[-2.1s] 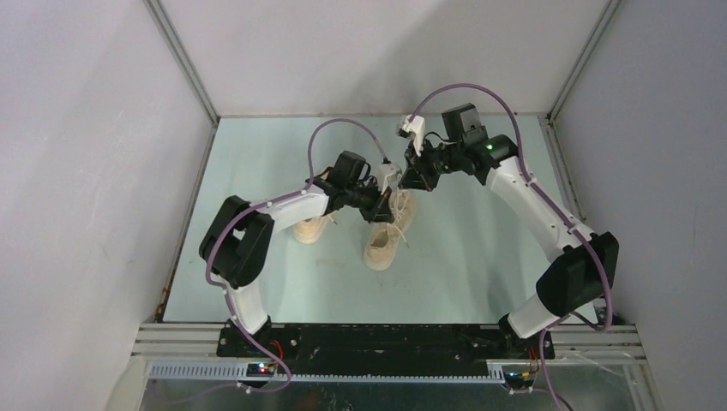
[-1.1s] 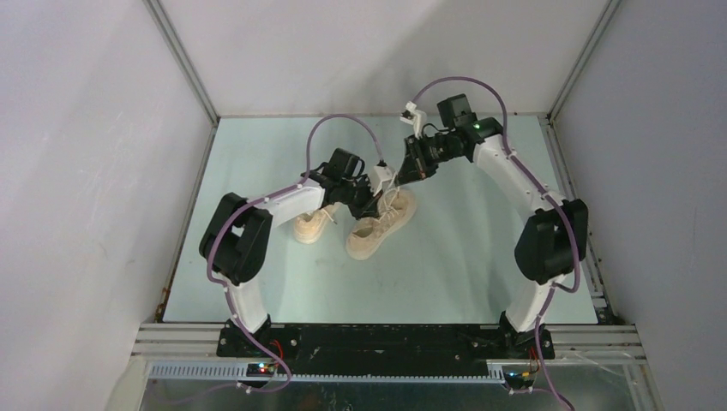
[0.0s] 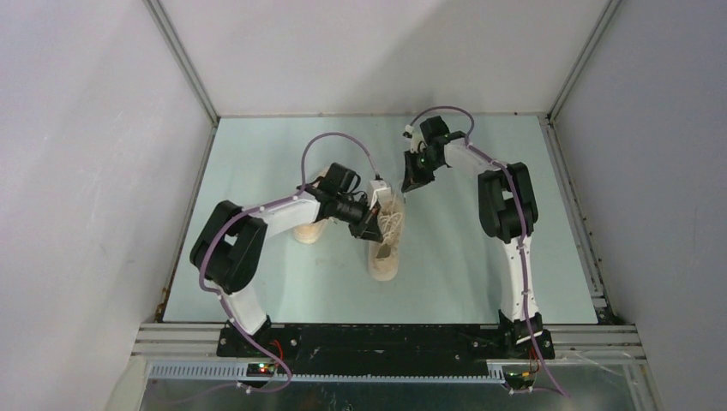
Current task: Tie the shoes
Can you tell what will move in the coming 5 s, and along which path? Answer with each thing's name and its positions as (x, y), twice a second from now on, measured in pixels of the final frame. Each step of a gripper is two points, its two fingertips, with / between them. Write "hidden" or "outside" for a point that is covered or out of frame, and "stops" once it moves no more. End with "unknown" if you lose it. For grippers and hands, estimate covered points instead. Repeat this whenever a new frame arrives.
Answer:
robot's left gripper: (383, 239)/(383, 239) (378, 221)/(378, 221) (382, 225)/(382, 225) (377, 224)/(377, 224) (369, 221)/(369, 221) (370, 225)/(370, 225) (373, 226)/(373, 226) (375, 228)/(375, 228) (372, 217)/(377, 223) (372, 214)/(377, 221) (376, 221)/(379, 228)
robot's right gripper: (404, 190)/(404, 190) (401, 165)/(401, 165) (385, 195)/(385, 195) (386, 225)/(386, 225) (383, 226)/(383, 226) (393, 267)/(393, 267) (394, 239)/(400, 229) (385, 214)/(388, 213) stops

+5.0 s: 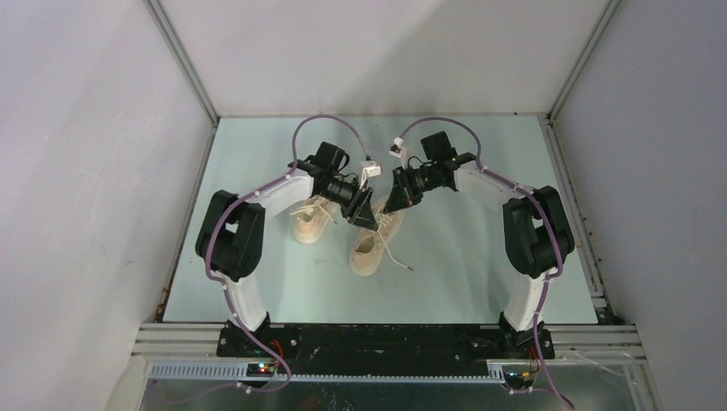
robot's right gripper: (384, 211)/(384, 211) (384, 210)/(384, 210) (392, 201)/(395, 200) (399, 194)/(402, 193) (379, 212)/(380, 211) (377, 214)/(378, 213) (378, 214)/(378, 213) (399, 221)/(403, 219) (394, 237)/(397, 233) (395, 242)/(398, 238) (391, 220)/(391, 220)

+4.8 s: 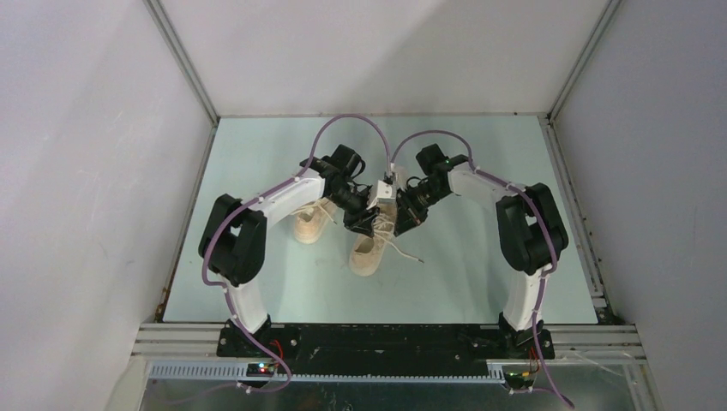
robot's left gripper: (375, 227)/(374, 235) (375, 227)/(375, 231) (377, 227)/(377, 230) (384, 232)/(384, 232) (375, 223)/(375, 223) (366, 217)/(366, 217) stops
robot's right gripper: (395, 233)/(395, 233) (387, 219)/(387, 219) (384, 218)/(384, 218) (385, 218)/(385, 218) (384, 218)/(384, 218) (385, 212)/(388, 209) (371, 201)/(373, 199) (367, 216)/(368, 214) (366, 222)/(367, 220) (373, 214)/(374, 212) (364, 217)/(366, 214)

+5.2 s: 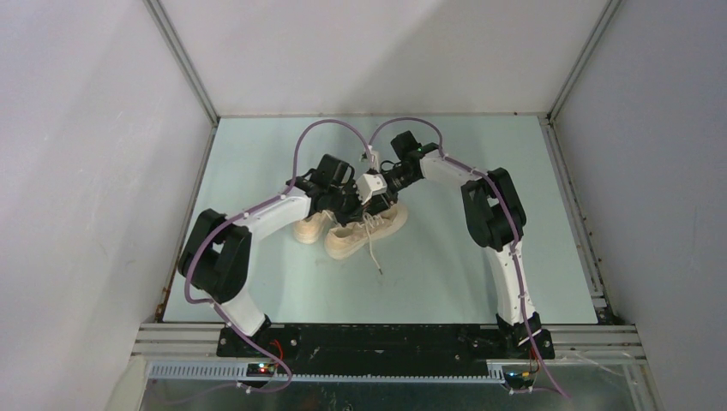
robot's left gripper: (361, 218)/(361, 218) (359, 221)/(359, 221) (354, 220)/(356, 223) (352, 221)/(354, 224) (353, 224)/(353, 224) (352, 230)/(352, 230) (349, 226)/(350, 229) (348, 224)/(350, 228) (343, 216)/(347, 220) (309, 213)/(320, 217) (300, 224)/(300, 224)
robot's right gripper: (365, 217)/(366, 215) (362, 220)/(363, 217) (359, 222)/(359, 220) (356, 225)/(357, 223) (355, 226)/(356, 224) (353, 232)/(353, 232) (354, 231)/(354, 231) (366, 226)/(366, 226) (378, 222)/(378, 222) (398, 216)/(400, 215) (410, 243)/(414, 240)

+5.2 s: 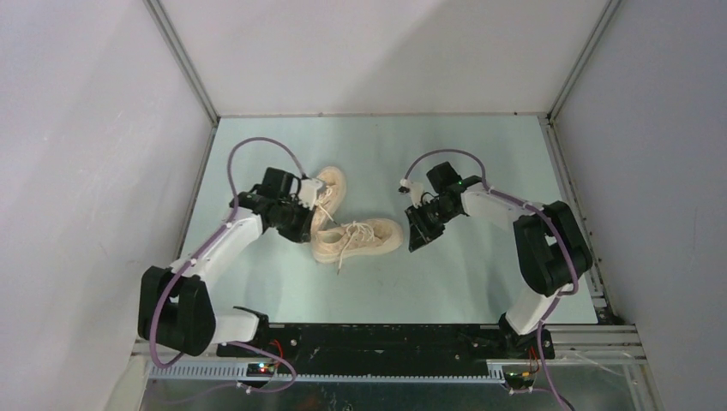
beige lace-up shoe: (358, 241) (365, 238) (374, 235) stops
robot's left gripper: (308, 238)/(309, 239) (328, 245)/(329, 246) (347, 230)/(352, 240) (375, 191)/(378, 205) (371, 202)/(374, 216) (395, 203)/(393, 219) (392, 217)/(390, 223) (388, 225)/(388, 225) (382, 228)/(382, 228) stops
robot's right gripper: (410, 249)/(412, 248) (402, 245)/(404, 244) (414, 221)/(418, 218) (420, 204)/(425, 200) (409, 198)/(412, 196) (407, 196)/(410, 195) (409, 200)/(412, 198) (388, 197)/(390, 196) (377, 208)/(378, 206) (374, 211)/(374, 210) (371, 214)/(371, 214)

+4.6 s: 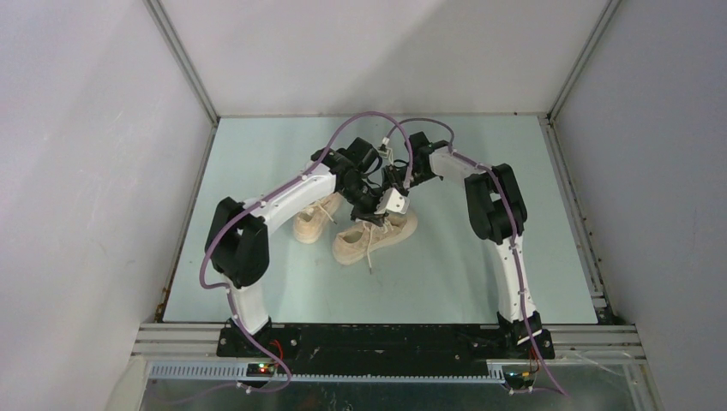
robot's left gripper: (383, 225)/(383, 225) (382, 223)/(382, 223) (381, 221)/(381, 221) (381, 221)/(381, 221) (381, 221)/(381, 221) (381, 221)/(381, 221) (381, 221)/(381, 221) (381, 222)/(381, 222) (381, 193)/(379, 214) (367, 202)/(367, 220) (369, 214)/(367, 226)

